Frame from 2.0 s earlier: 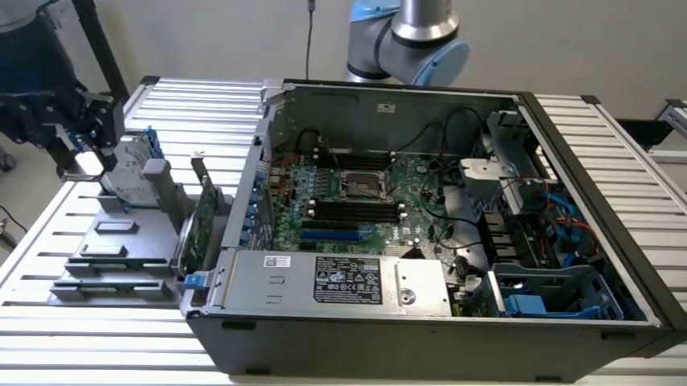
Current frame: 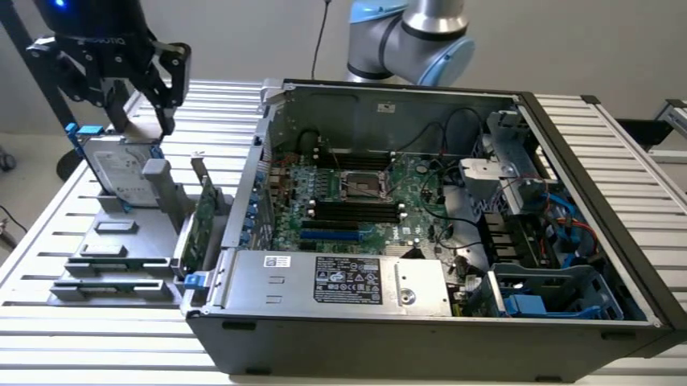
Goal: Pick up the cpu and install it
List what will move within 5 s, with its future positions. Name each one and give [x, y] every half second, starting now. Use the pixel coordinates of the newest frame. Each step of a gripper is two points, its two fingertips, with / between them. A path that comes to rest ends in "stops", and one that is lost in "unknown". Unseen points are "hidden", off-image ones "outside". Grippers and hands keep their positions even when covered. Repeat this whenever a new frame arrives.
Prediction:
square silver CPU: [141, 131] [163, 129] [184, 128] [205, 127] [227, 127] [246, 127] [267, 128] [287, 128] [303, 128] [319, 127] [332, 125]
gripper: [168, 128]/[128, 126] [188, 126]/[148, 125] [209, 125]/[169, 124] [229, 124]/[190, 122] [249, 123]/[210, 122] [268, 123]/[230, 122] [288, 126]/[251, 125] [307, 128]/[271, 126] [324, 128]/[290, 127] [337, 127]/[303, 126] [348, 126]/[316, 124]

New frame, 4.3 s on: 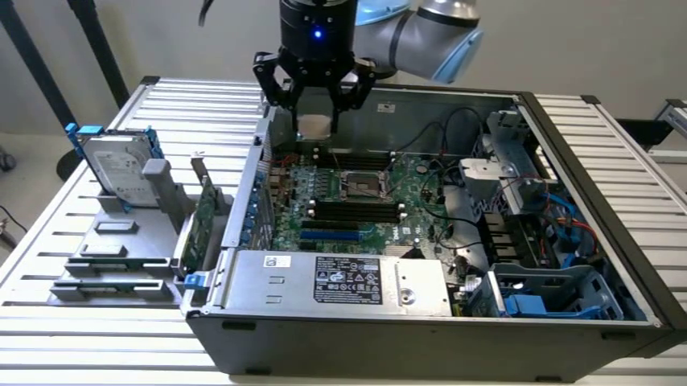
square silver CPU: [313, 128] [326, 126] [338, 125] [348, 123] [353, 125] [358, 127] [362, 129] [362, 131] [362, 132] [363, 136] [364, 139]
gripper: [332, 127]/[298, 126] [343, 126]/[311, 125] [354, 125]/[323, 124] [363, 124]/[333, 123] [370, 124]/[340, 123] [375, 127]/[345, 126] [377, 131]/[348, 129] [377, 133]/[348, 131] [376, 135]/[348, 133] [377, 137]/[349, 136] [379, 141]/[351, 140]

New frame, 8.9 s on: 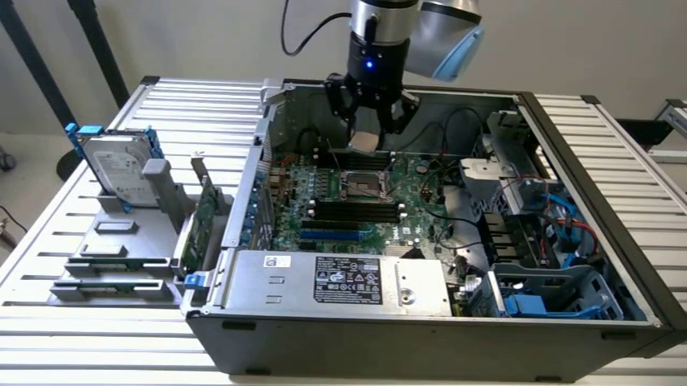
gripper: [379, 148]/[353, 140] [379, 149]/[354, 140] [379, 151]/[354, 140] [378, 152]/[355, 141] [378, 154]/[356, 141] [378, 155]/[357, 141] [377, 156]/[359, 142] [376, 158]/[360, 142] stops

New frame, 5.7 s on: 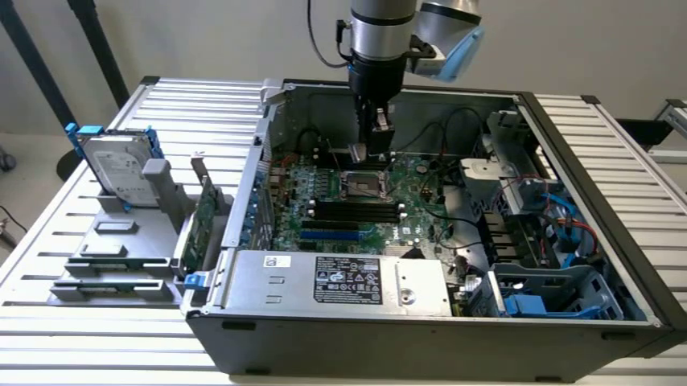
square silver CPU: [364, 152] [365, 153] [365, 155] [365, 158] [365, 161] [364, 165] [364, 169] [364, 172] stops
gripper: [372, 163]/[366, 146] [371, 165]/[367, 147] [370, 166]/[368, 148] [369, 170]/[369, 152] [369, 175]/[369, 157] [368, 178]/[368, 160] [368, 182]/[368, 163] [367, 185]/[367, 167] stops

